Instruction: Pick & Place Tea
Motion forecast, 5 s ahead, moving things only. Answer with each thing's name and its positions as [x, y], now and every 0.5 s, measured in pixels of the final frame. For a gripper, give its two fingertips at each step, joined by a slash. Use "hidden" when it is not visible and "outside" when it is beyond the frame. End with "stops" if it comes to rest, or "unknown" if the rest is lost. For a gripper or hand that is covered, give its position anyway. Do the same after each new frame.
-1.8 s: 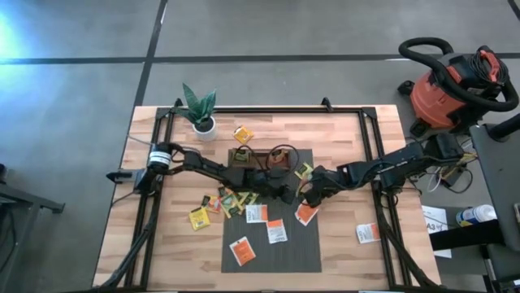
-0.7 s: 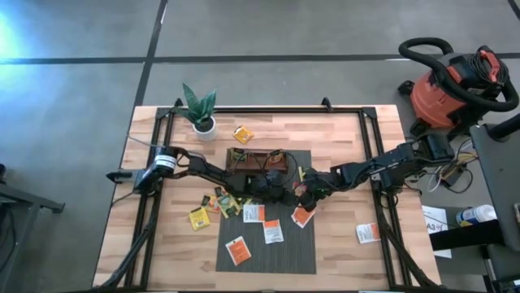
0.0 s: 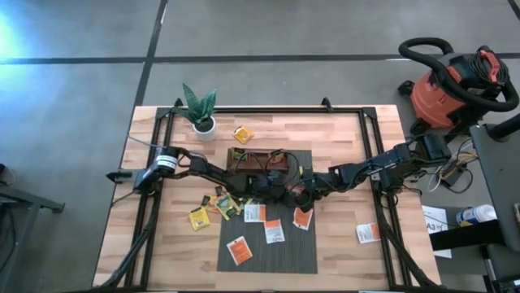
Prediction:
red and yellow tea bag: [296, 190] [298, 188] [281, 159] [268, 146] [255, 134] [248, 129] [249, 129] [258, 130] [266, 126] hidden [272, 158]
robot's left gripper: [290, 196]/[294, 198] [293, 194]/[293, 194] [278, 162]/[278, 162] [258, 144]/[258, 144] [255, 143]/[255, 143] [249, 137]/[249, 137] [251, 136]/[251, 136] [259, 138]/[259, 138] [260, 139]/[261, 139] [258, 156]/[260, 158] [260, 141]/[262, 144]
robot's right gripper: [299, 199]/[300, 198] [298, 195]/[299, 194] [303, 174]/[303, 173] [291, 170]/[292, 169] [266, 143]/[269, 142] [260, 137]/[264, 134] [260, 140]/[264, 137] [261, 137]/[263, 135] [264, 135]/[264, 135] [287, 136]/[287, 136] [281, 161]/[281, 161]

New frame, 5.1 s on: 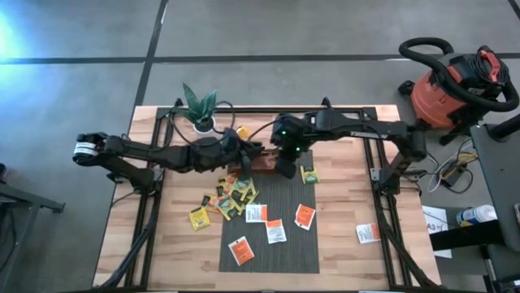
red and yellow tea bag: [272, 158] [272, 161] [274, 161] [275, 161] [276, 161] [277, 163] [278, 164] [279, 172] [279, 181] stops
robot's left gripper: [262, 145]/[264, 148] [265, 155]/[267, 159] [274, 168]/[275, 172] [271, 168]/[272, 171] [273, 148]/[276, 149] [274, 149]/[277, 150] [275, 151]/[278, 152] [275, 155]/[278, 156] [273, 159]/[275, 161] [271, 186]/[273, 189] [276, 195]/[278, 197]
robot's right gripper: [278, 162]/[278, 162] [278, 162]/[278, 162] [277, 162]/[277, 162] [294, 164]/[294, 164] [283, 163]/[283, 163] [285, 162]/[285, 162] [287, 161]/[287, 161] [285, 165]/[285, 165] [286, 165]/[287, 163] [289, 181]/[290, 178] [289, 185]/[290, 183]

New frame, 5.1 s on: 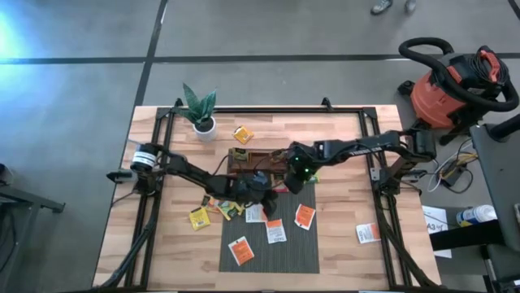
red and yellow tea bag: [279, 182] [281, 182] [281, 182] [281, 182] [280, 183] [281, 170] [281, 159] stops
robot's left gripper: [276, 193]/[278, 195] [274, 191]/[276, 193] [272, 191]/[275, 194] [272, 192]/[274, 194] [272, 192]/[274, 194] [268, 183]/[271, 185] [258, 168]/[261, 171] [257, 169]/[260, 171] [256, 169]/[259, 171] [254, 168]/[257, 170] [231, 167]/[234, 169]
robot's right gripper: [289, 185]/[290, 183] [286, 181]/[288, 179] [290, 180]/[293, 179] [287, 181]/[291, 180] [284, 179]/[286, 178] [283, 176]/[283, 176] [285, 154]/[285, 154] [286, 157]/[286, 157] [286, 161]/[286, 160] [293, 160]/[294, 156] [313, 174]/[315, 171]

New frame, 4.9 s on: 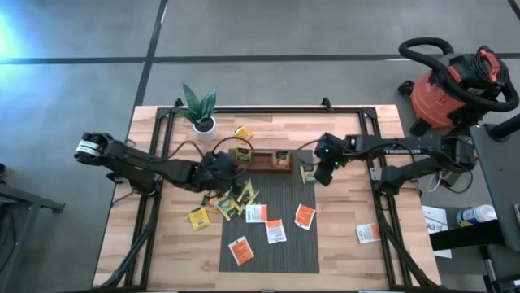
robot's left gripper: [238, 166]/[240, 169] [220, 184]/[222, 186] [232, 198]/[232, 202] [235, 195]/[235, 199] [236, 196]/[236, 200] [237, 185]/[237, 190] [238, 183]/[238, 183] [240, 171]/[240, 171] [244, 189]/[244, 189] [242, 193]/[241, 196] [239, 197]/[239, 199]
robot's right gripper: [317, 169]/[319, 166] [310, 194]/[311, 191] [291, 203]/[292, 200] [280, 205]/[282, 202] [280, 204]/[281, 200] [281, 204]/[282, 201] [281, 204]/[282, 201] [279, 192]/[280, 189] [274, 197]/[275, 194] [254, 207]/[259, 205] [250, 203]/[256, 200]

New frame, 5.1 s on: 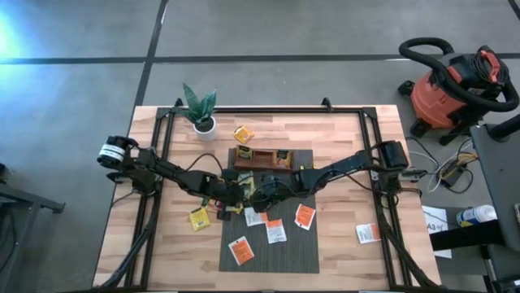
green and yellow tea bag: [249, 198] [249, 196] [249, 195] [254, 188] [262, 178] hidden hidden [258, 165] [251, 152] [247, 153] [245, 154]
robot's left gripper: [240, 197]/[240, 199] [244, 198]/[244, 200] [246, 198]/[246, 200] [250, 199]/[250, 201] [257, 170]/[258, 172] [273, 178]/[273, 180] [267, 178]/[268, 180] [249, 172]/[250, 174] [224, 167]/[225, 169] [219, 173]/[220, 174] [217, 173]/[219, 174]
robot's right gripper: [253, 201]/[259, 198] [255, 202]/[261, 200] [254, 206]/[258, 204] [260, 194]/[260, 194] [281, 188]/[281, 188] [274, 180]/[274, 180] [275, 176]/[275, 176] [270, 182]/[270, 182] [252, 164]/[252, 164] [243, 152]/[243, 152] [241, 150]/[241, 150]

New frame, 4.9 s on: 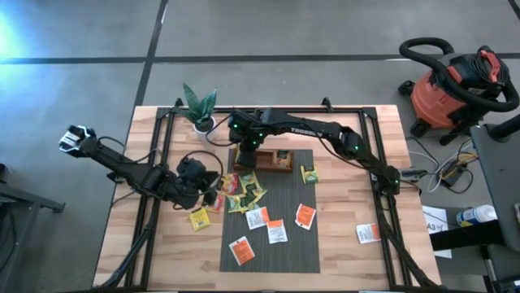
green and yellow tea bag: [254, 193] [254, 193] [254, 193] [254, 193] [253, 193] [252, 194] [250, 195] hidden [249, 186] [250, 166] [251, 133]
robot's left gripper: [218, 173]/[219, 174] [217, 176]/[219, 178] [222, 181]/[223, 183] [216, 189]/[217, 191] [227, 195]/[227, 197] [243, 191]/[243, 193] [246, 195]/[247, 197] [252, 197]/[253, 199] [256, 196]/[257, 197] [241, 171]/[242, 172] [229, 151]/[229, 151]
robot's right gripper: [242, 151]/[242, 151] [252, 172]/[252, 172] [266, 186]/[266, 186] [279, 191]/[279, 190] [266, 193]/[270, 191] [259, 196]/[265, 194] [261, 193]/[267, 191] [256, 189]/[259, 187] [256, 187]/[256, 187] [257, 157]/[257, 157] [257, 139]/[257, 139]

